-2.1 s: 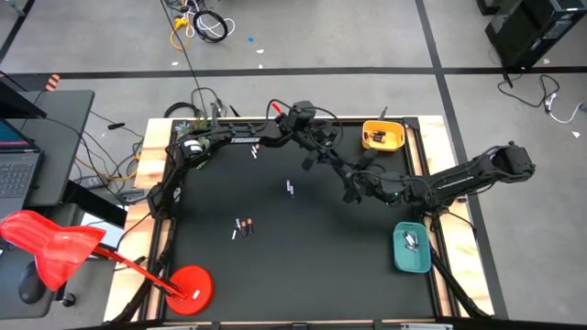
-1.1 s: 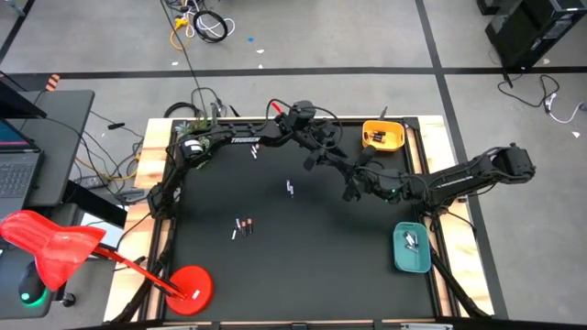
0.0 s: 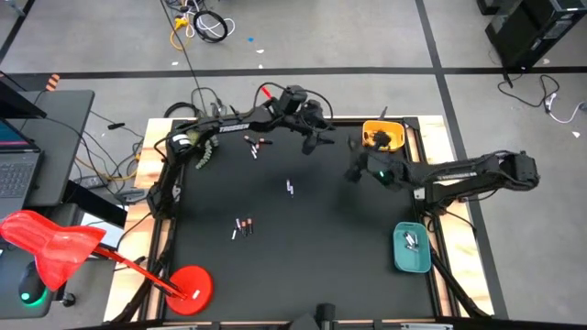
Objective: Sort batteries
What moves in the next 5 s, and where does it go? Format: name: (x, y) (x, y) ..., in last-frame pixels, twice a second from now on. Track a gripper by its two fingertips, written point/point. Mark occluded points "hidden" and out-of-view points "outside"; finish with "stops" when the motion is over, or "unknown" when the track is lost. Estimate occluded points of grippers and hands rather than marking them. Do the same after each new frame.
black and copper battery: (351, 145) hidden hidden hidden hidden (376, 142) stops
black and copper battery: (257, 146) (257, 146) (257, 146) (257, 146) hidden hidden hidden hidden hidden hidden (292, 159)
left gripper: (323, 144)/(335, 142) (315, 144)/(327, 142) (306, 147)/(318, 145) (291, 151)/(303, 148) (258, 154)/(270, 151) (251, 148)/(262, 146) (252, 148)/(261, 146) (253, 148)/(261, 146) (254, 148)/(260, 146) (262, 150)/(267, 147) (281, 157)/(285, 153)
right gripper: (349, 145)/(353, 142) (368, 138)/(372, 135) (367, 140)/(374, 135) (356, 143)/(364, 136) (334, 159)/(337, 150) (321, 177)/(323, 168) (319, 179)/(319, 171) (319, 179)/(319, 171) (319, 181)/(319, 172) (318, 179)/(319, 171) (315, 175)/(317, 166)

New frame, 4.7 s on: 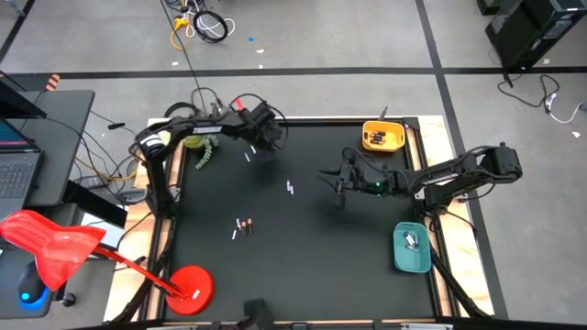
black and copper battery: hidden (292, 159) (297, 166) (300, 171) (302, 173) (302, 173) (302, 173) (302, 174) (302, 174) (303, 173) (310, 168)
left gripper: (268, 151)/(272, 148) (290, 160)/(293, 157) (295, 168)/(299, 164) (298, 173)/(302, 169) (300, 175)/(304, 171) (301, 175)/(304, 171) (300, 175)/(304, 172) (299, 176)/(304, 172) (298, 178)/(305, 171) (296, 179)/(305, 171) (290, 180)/(301, 173)
right gripper: (317, 178)/(319, 171) (313, 173)/(316, 163) (304, 177)/(305, 165) (301, 178)/(303, 166) (300, 178)/(303, 167) (299, 178)/(302, 168) (298, 177)/(302, 169) (299, 176)/(302, 172) (300, 176)/(302, 172) (302, 175)/(304, 171) (319, 162)/(322, 158)

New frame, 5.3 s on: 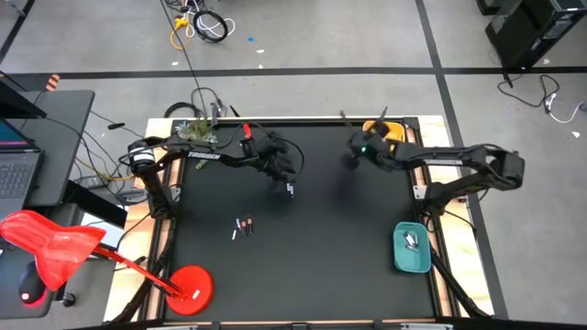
small white battery: hidden hidden hidden (247, 158) (246, 158) (244, 160) (238, 164) stops
left gripper: (286, 184)/(297, 179) (271, 180)/(283, 174) (255, 178)/(267, 172) (250, 166)/(262, 162) (248, 159)/(259, 156) (247, 155)/(258, 152) (246, 157)/(257, 154) (246, 156)/(257, 151) (251, 150)/(261, 146) (250, 142)/(260, 137) (248, 137)/(257, 133)
right gripper: (352, 138)/(356, 136) (372, 138)/(377, 136) (360, 138)/(369, 132) (317, 167)/(320, 159) (307, 174)/(310, 165) (307, 174)/(309, 166) (310, 172)/(311, 163) (313, 174)/(315, 166) (317, 175)/(320, 166) stops

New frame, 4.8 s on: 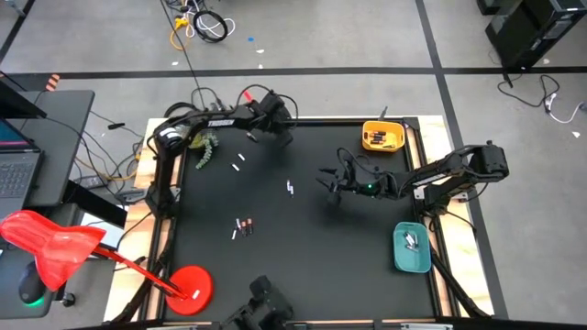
black and copper battery: (251, 137) (251, 137) (251, 137) (251, 137) (251, 137) (252, 137) (253, 137) (277, 148) (305, 154) (319, 161) (324, 166)
left gripper: (248, 137)/(257, 133) (248, 137)/(257, 133) (248, 137)/(256, 134) (248, 138)/(255, 134) (249, 138)/(254, 135) (250, 139)/(255, 135) (251, 139)/(256, 135) (275, 150)/(279, 146) (303, 156)/(307, 153) (318, 162)/(321, 159) (322, 167)/(326, 164)
right gripper: (316, 179)/(319, 170) (315, 178)/(318, 169) (315, 180)/(317, 170) (314, 180)/(316, 171) (314, 180)/(316, 171) (315, 179)/(317, 170) (316, 178)/(319, 170) (318, 176)/(321, 165) (321, 175)/(325, 161) stops

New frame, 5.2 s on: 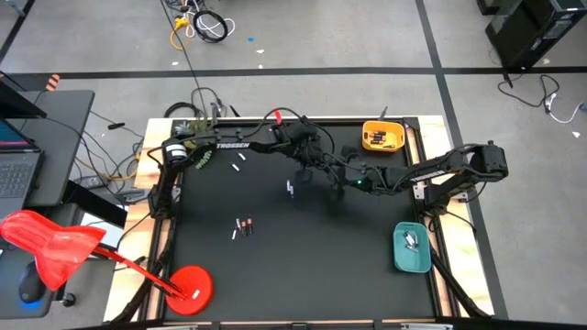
black and copper battery: (325, 166) (326, 166) (339, 158) hidden hidden hidden (386, 145) stops
left gripper: (323, 168)/(327, 164) (322, 170)/(328, 162) (317, 164)/(327, 157) (285, 172)/(294, 164) (257, 176)/(267, 169) (249, 168)/(259, 163) (244, 157)/(255, 154) (240, 156)/(251, 153) (241, 156)/(251, 153) (244, 154)/(250, 152) (255, 156)/(260, 153)
right gripper: (323, 172)/(326, 160) (324, 168)/(327, 164) (338, 159)/(340, 156) (359, 150)/(363, 146) (371, 143)/(375, 138) (341, 154)/(345, 144) (323, 176)/(325, 167) (320, 180)/(323, 172) stops

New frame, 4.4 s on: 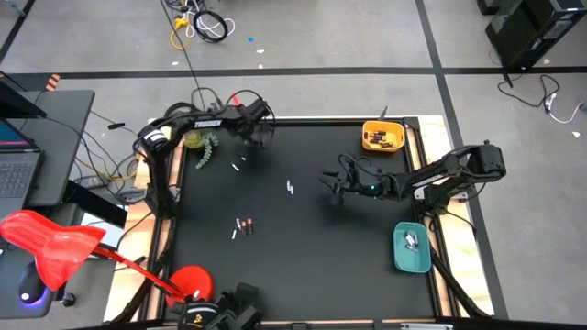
black and copper battery: hidden hidden hidden (280, 161) (303, 171) (314, 173) (316, 172) (317, 171) hidden hidden hidden
left gripper: (242, 153)/(248, 151) (253, 155)/(258, 153) (264, 157)/(268, 154) (278, 163)/(282, 160) (301, 173)/(305, 170) (312, 175)/(316, 171) (315, 174)/(318, 171) (313, 175)/(321, 167) (290, 177)/(299, 169) (267, 178)/(277, 171) (254, 177)/(264, 170)
right gripper: (319, 180)/(321, 171) (320, 180)/(322, 172) (320, 180)/(322, 172) (319, 179)/(322, 171) (314, 176)/(316, 162) (313, 177)/(316, 163) (314, 175)/(316, 166) (316, 172)/(318, 169) (338, 158)/(342, 154) (361, 143)/(366, 139) (352, 151)/(356, 144)

